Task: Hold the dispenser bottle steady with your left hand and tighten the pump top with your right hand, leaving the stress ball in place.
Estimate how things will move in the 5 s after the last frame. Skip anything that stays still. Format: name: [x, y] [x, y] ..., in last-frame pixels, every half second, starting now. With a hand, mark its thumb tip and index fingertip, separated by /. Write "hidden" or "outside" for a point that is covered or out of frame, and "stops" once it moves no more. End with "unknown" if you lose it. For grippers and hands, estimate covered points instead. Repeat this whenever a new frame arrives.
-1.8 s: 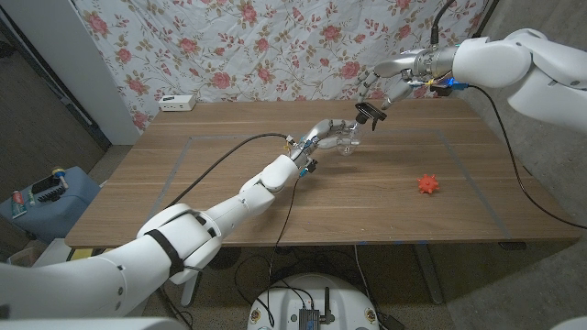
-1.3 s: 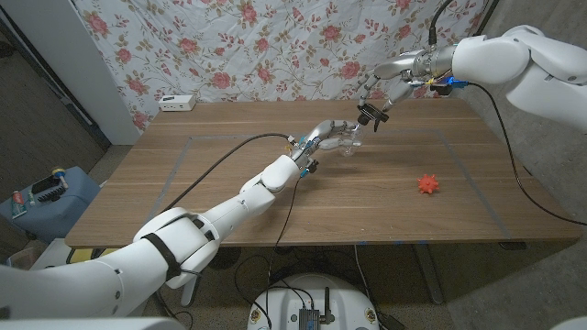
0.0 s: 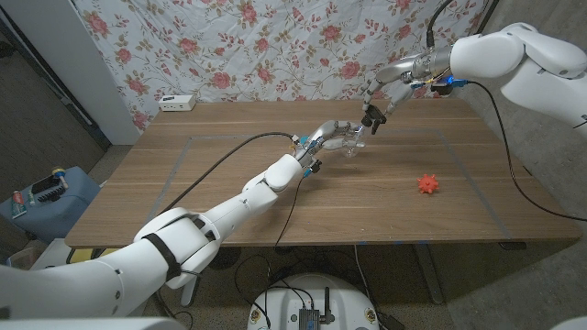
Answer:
right robot hand: [385, 115]/[364, 109] [383, 117]/[363, 111] [382, 118]/[363, 110] [382, 118]/[365, 109] [382, 118]/[366, 108] [381, 117]/[368, 108] [381, 115]/[371, 110] [377, 115]/[371, 110] [372, 115]/[372, 108] [370, 112]/[375, 105] [369, 111]/[377, 102]

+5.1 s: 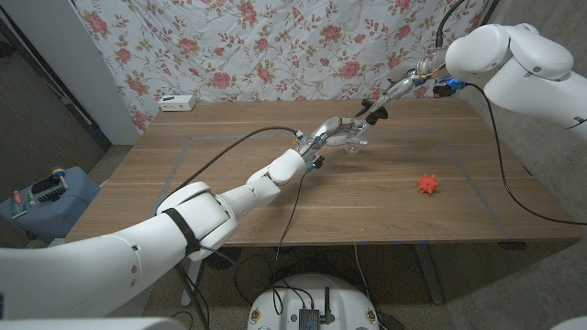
right robot hand: [369, 111]/[378, 102] [370, 110]/[381, 101] [370, 109]/[383, 102] [371, 107]/[385, 103] [373, 104]/[387, 103] [376, 101]/[388, 103] [379, 103]/[385, 99] [382, 105]/[382, 96] [383, 107]/[379, 93] stops

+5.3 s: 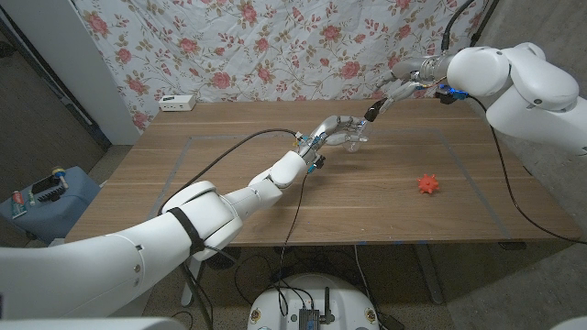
right robot hand: [380, 112]/[377, 93] [378, 112]/[379, 95] [378, 112]/[378, 97] [376, 112]/[377, 99] [375, 111]/[378, 100] [373, 110]/[380, 100] [372, 109]/[381, 101] stops

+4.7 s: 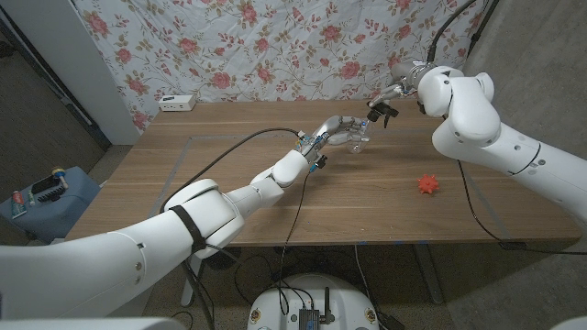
right robot hand: [370, 105]/[384, 103] [370, 105]/[386, 103] [371, 103]/[387, 104] [372, 100]/[387, 105] [374, 96]/[387, 104] [375, 92]/[389, 99] [376, 90]/[392, 87] [376, 88]/[394, 74] [383, 91]/[398, 76] [392, 96]/[397, 84] [398, 99]/[396, 84]

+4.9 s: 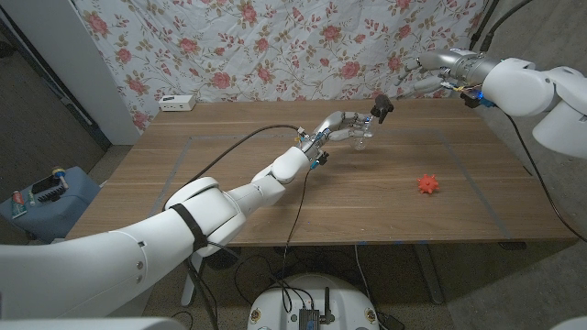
right robot hand: [396, 98]/[396, 84] [401, 101]/[394, 85] [400, 104]/[389, 87] [398, 107]/[385, 89] [397, 110]/[381, 91] [397, 111]/[382, 93] [398, 114]/[382, 99] [399, 115]/[381, 101] stops

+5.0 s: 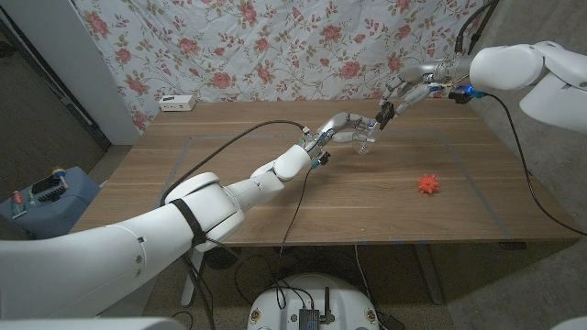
right robot hand: [394, 115]/[381, 104] [392, 113]/[380, 104] [390, 112]/[379, 104] [388, 110]/[378, 104] [388, 110]/[378, 104] [389, 113]/[378, 104] [390, 116]/[376, 105] [392, 117]/[376, 104] [395, 117]/[377, 101] [398, 115]/[381, 96] [401, 108]/[386, 89]

